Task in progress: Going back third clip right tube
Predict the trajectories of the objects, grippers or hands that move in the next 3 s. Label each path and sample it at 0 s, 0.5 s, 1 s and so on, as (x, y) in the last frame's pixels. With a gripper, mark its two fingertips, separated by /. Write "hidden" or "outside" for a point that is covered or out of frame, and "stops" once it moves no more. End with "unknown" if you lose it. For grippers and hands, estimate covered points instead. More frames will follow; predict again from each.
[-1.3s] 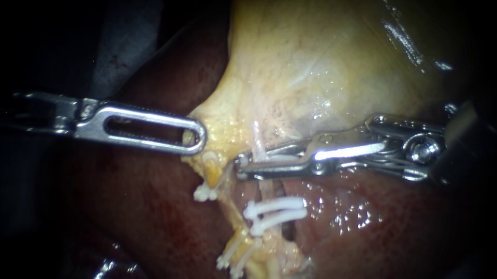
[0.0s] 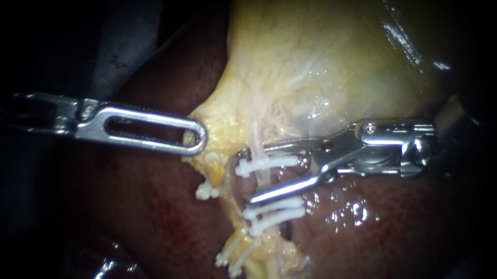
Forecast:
white surgical clip: (267, 164) (267, 164) (269, 166) (269, 168) (273, 168) (283, 168) (294, 168)
yellow gallbladder: (328, 74) (329, 74) (330, 75) (331, 76) (333, 76) (338, 77) (342, 78)
left gripper: (207, 140)/(203, 136) (207, 140)/(203, 136) (206, 138)/(202, 135) (206, 137)/(202, 134) (210, 140)/(207, 137) (232, 149)/(227, 151) (253, 158)/(248, 165)
right gripper: (239, 153)/(248, 202) (249, 150)/(259, 199) (283, 133)/(297, 184) (318, 111)/(329, 167) (323, 120)/(336, 180) stops

